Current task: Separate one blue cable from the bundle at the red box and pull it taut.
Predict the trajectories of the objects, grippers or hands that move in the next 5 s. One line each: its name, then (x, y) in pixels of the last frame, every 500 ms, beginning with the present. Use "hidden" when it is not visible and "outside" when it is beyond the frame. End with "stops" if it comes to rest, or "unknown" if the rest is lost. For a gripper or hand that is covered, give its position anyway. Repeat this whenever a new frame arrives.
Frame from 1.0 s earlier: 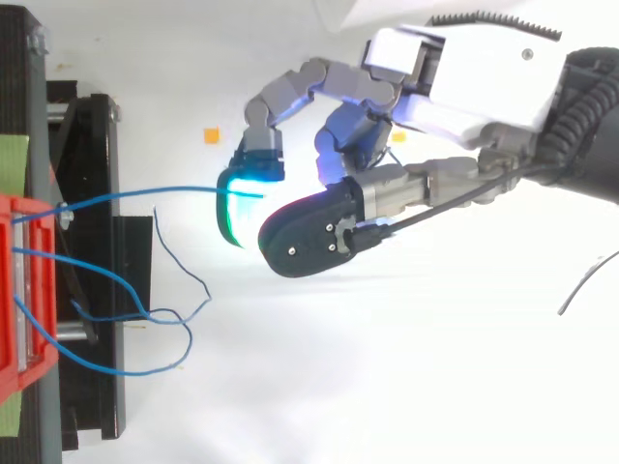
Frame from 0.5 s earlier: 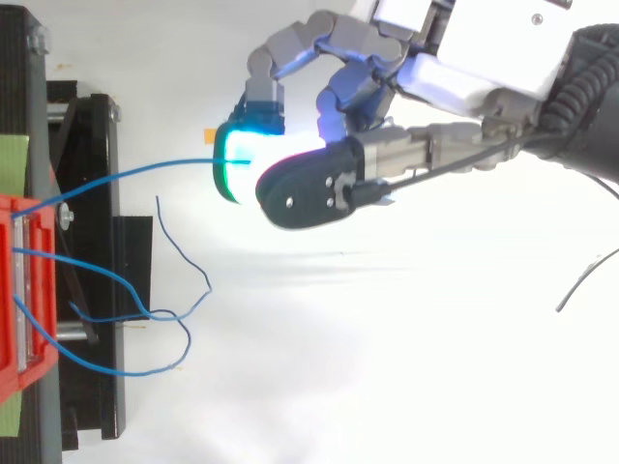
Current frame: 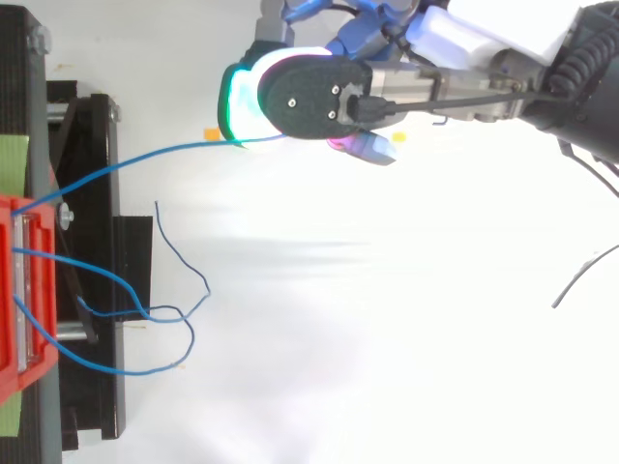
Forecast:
blue cable: (224, 143) (227, 148) (229, 152) (230, 154) (230, 153) (229, 153) (228, 167) (241, 205) (258, 248) (270, 285) (267, 290)
kinked blue cable: (140, 306) (140, 306) (140, 306) (140, 306) (140, 306) (140, 306) (140, 306) (141, 311) (141, 316) (140, 323) (135, 331)
looped blue cable: (143, 373) (143, 373) (143, 373) (143, 373) (143, 373) (143, 373) (143, 373) (140, 387) (136, 405) (133, 419) (133, 416)
robot's hand: (358, 124) (356, 130) (353, 135) (357, 136) (355, 140) (358, 142) (360, 157) (374, 218) (399, 265) (415, 262) (413, 264)

